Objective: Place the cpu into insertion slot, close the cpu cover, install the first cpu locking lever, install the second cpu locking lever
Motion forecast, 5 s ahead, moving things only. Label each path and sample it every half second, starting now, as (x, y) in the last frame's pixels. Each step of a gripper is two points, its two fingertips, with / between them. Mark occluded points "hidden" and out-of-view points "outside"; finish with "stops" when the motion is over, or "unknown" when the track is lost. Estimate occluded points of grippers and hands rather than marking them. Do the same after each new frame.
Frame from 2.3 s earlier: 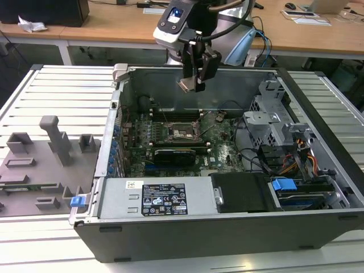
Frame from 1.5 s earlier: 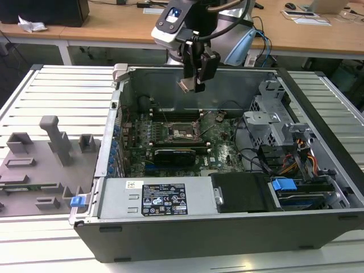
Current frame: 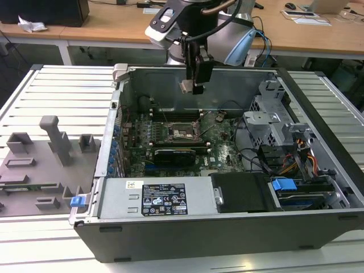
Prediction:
silver CPU chip: (191, 86) (191, 87) (191, 88) (191, 88) (191, 89) (191, 90) (191, 91) (191, 92) (191, 93) stops
gripper: (196, 94)/(191, 82) (196, 95)/(191, 83) (196, 96)/(191, 84) (196, 97)/(191, 85) (196, 98)/(191, 85) (196, 99)/(191, 86) (195, 99)/(191, 87) (195, 100)/(191, 88) (195, 101)/(191, 89) stops

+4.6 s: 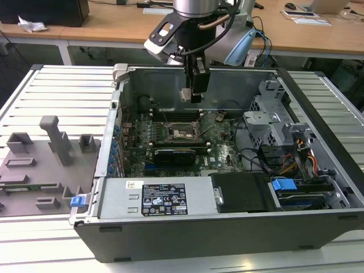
silver CPU chip: (191, 94) (191, 95) (191, 97) (191, 98) (190, 99) (190, 100) (190, 101) (189, 103) (189, 104) stops
gripper: (195, 102)/(191, 90) (195, 104)/(190, 91) (195, 105)/(190, 92) (195, 106)/(190, 94) (194, 108)/(190, 95) (194, 108)/(190, 96) (194, 109)/(190, 97) (193, 110)/(189, 98) (193, 112)/(189, 99) stops

